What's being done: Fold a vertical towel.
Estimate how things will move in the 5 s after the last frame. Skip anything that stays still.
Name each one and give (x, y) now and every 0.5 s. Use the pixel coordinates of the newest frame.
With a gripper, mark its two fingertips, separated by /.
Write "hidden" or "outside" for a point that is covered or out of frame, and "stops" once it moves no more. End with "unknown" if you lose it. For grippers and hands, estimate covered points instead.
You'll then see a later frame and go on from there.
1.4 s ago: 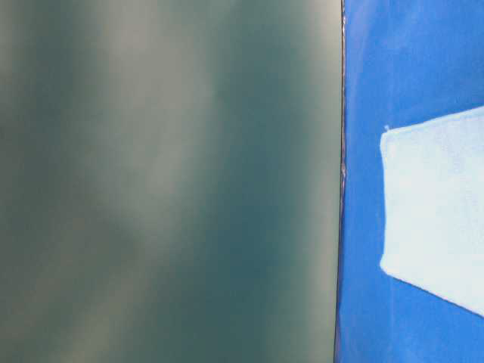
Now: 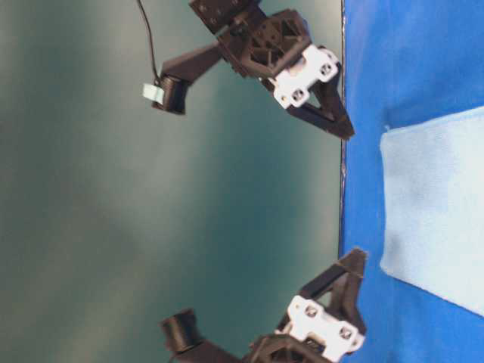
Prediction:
light blue towel: (439, 208) (439, 208) (439, 208) (434, 206) (419, 196) (398, 193) (399, 196) (440, 193) (455, 192) stops
left gripper: (357, 250)/(365, 253) (380, 251)/(386, 255) (392, 252)/(398, 256) (380, 248)/(386, 252) (340, 241)/(346, 244) (290, 242)/(297, 245) (307, 261)/(316, 265) (419, 270)/(429, 276) (466, 277)/(477, 284) (457, 276)/(482, 299) (408, 304)/(450, 341)
right gripper: (346, 138)/(352, 134) (375, 147)/(381, 143) (391, 152)/(397, 147) (382, 149)/(387, 145) (341, 143)/(346, 139) (285, 142)/(291, 138) (303, 126)/(309, 121) (386, 109)/(393, 103) (455, 103)/(462, 95) (443, 103)/(478, 93) (383, 86)/(415, 69)

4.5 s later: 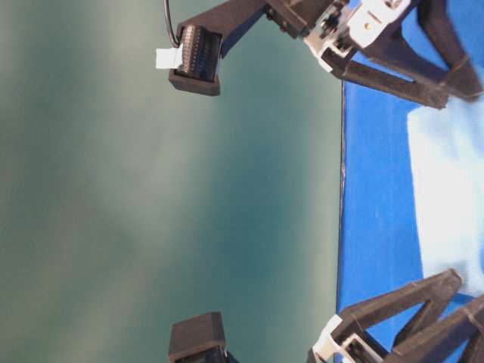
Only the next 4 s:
left gripper: (457, 276)/(482, 299) (408, 305)/(450, 342) outside outside outside outside outside outside outside
right gripper: (442, 103)/(478, 93) (383, 85)/(415, 69) outside outside outside outside outside outside outside

